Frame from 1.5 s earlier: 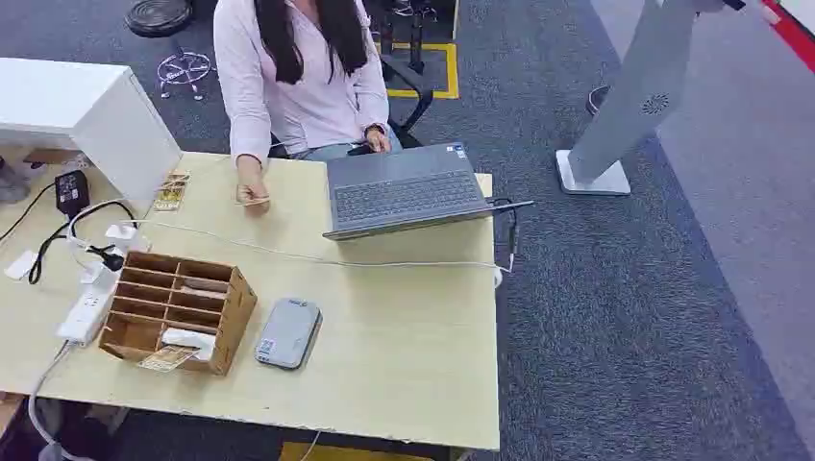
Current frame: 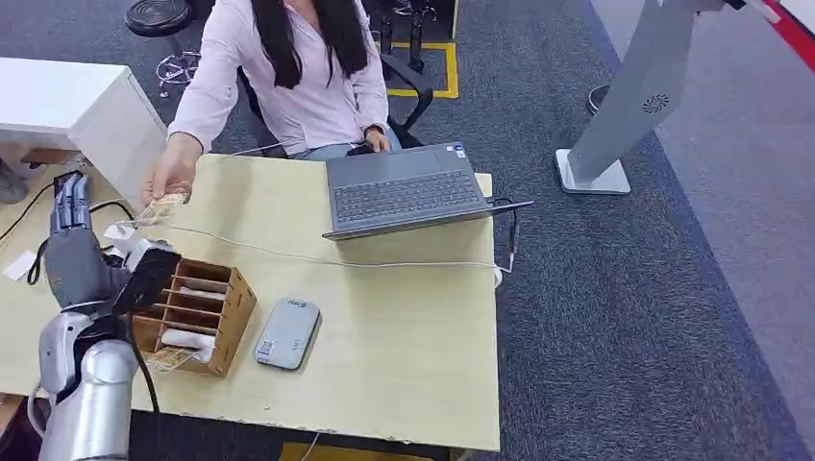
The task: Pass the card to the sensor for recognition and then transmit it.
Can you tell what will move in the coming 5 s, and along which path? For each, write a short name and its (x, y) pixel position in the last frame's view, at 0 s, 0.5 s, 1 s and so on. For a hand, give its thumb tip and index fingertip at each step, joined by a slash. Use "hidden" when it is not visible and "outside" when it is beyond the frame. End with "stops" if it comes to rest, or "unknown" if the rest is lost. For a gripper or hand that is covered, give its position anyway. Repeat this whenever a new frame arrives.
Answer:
yellow illustrated card: (159, 210) (151, 189) (143, 168) (135, 146) (185, 187) (235, 227) (275, 263) (275, 279) (275, 294) hidden hidden
left robot hand: (117, 250)/(82, 174) (121, 217)/(96, 163) (124, 185)/(111, 151) (127, 153)/(126, 139) (177, 193)/(178, 180) (226, 234)/(230, 221) (267, 269)/(272, 256) (270, 284)/(276, 271) (273, 299)/(280, 287) (270, 318)/(276, 306) (271, 318)/(278, 307)
human hand on the left: (158, 196)/(146, 204) (172, 188)/(163, 196) (187, 180)/(179, 188) (201, 172)/(195, 181) (237, 181)/(230, 189) (273, 189)/(266, 196) (302, 196)/(294, 202) stops

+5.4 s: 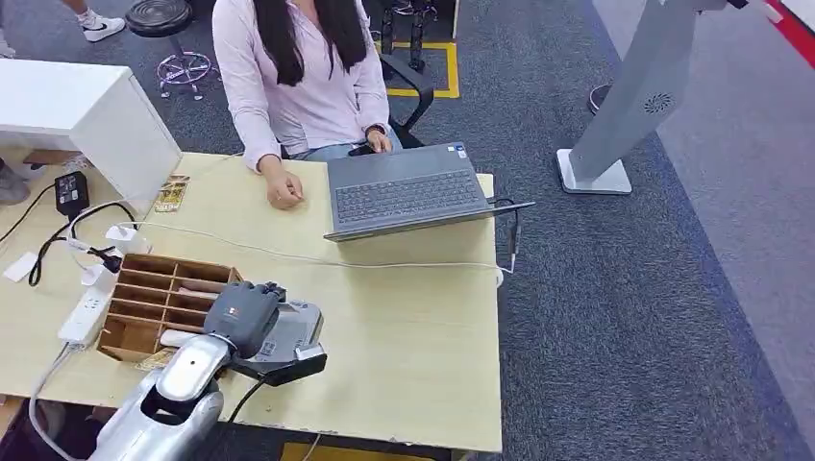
yellow illustrated card: (281, 303) hidden (233, 245) (162, 167) (148, 140) (234, 175) (297, 214) stops
left robot hand: (276, 308)/(283, 297) (281, 283)/(289, 271) (227, 249)/(232, 236) (155, 174)/(158, 159) (120, 148)/(115, 120) (142, 199)/(121, 120) (179, 331)/(170, 265) (177, 431)/(181, 357) (156, 425)/(157, 350) (144, 398)/(142, 325) (152, 387)/(149, 314)
human hand on the left: (302, 197)/(294, 204) (303, 197)/(295, 204) (274, 193)/(276, 207) (189, 167)/(195, 198) (149, 137)/(138, 146) (234, 170)/(218, 173) (293, 201)/(282, 209) (299, 201)/(289, 211) stops

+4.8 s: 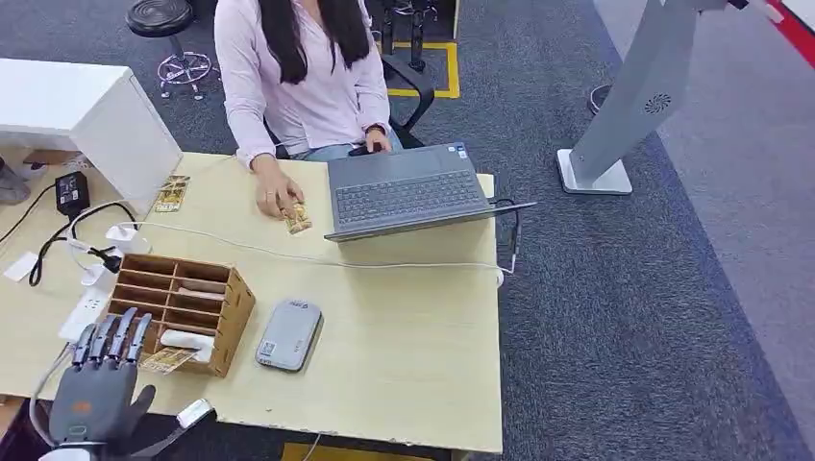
pale illustrated card: (167, 359) (167, 359) (167, 359) (167, 359) (168, 358) (170, 349) (167, 325) (164, 300) (150, 256) (129, 200) (94, 127)
left robot hand: (150, 388)/(148, 316) (154, 385)/(151, 312) (157, 383)/(154, 309) (162, 380)/(159, 306) (168, 373)/(167, 310) (165, 354)/(167, 334) (157, 330)/(155, 313) (150, 306)/(143, 291) (133, 262)/(128, 248) (111, 205)/(111, 191) (87, 122)/(87, 98)
human hand on the left: (303, 201)/(292, 213) (303, 201)/(291, 213) (302, 201)/(291, 213) (302, 201)/(290, 213) (302, 201)/(290, 213) (301, 201)/(290, 213) (297, 199)/(285, 213) (292, 197)/(281, 214) (234, 184)/(227, 219) (139, 164)/(140, 227) (110, 144)/(99, 177)

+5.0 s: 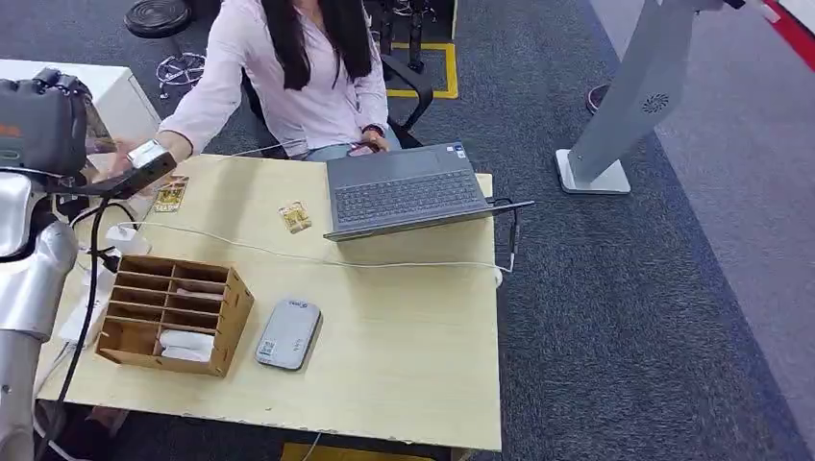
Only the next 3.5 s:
pale illustrated card: (94, 127) (140, 138) (186, 148) (232, 158) (290, 208) stops
left robot hand: (87, 122)/(87, 98) (87, 152)/(64, 111) (88, 183)/(42, 124) (89, 213)/(19, 138) outside outside outside outside
human hand on the left: (110, 144)/(99, 177) (152, 153)/(145, 179) (195, 163)/(190, 181) (238, 172)/(236, 183) (293, 190)/(292, 211) (285, 192)/(280, 215) stops

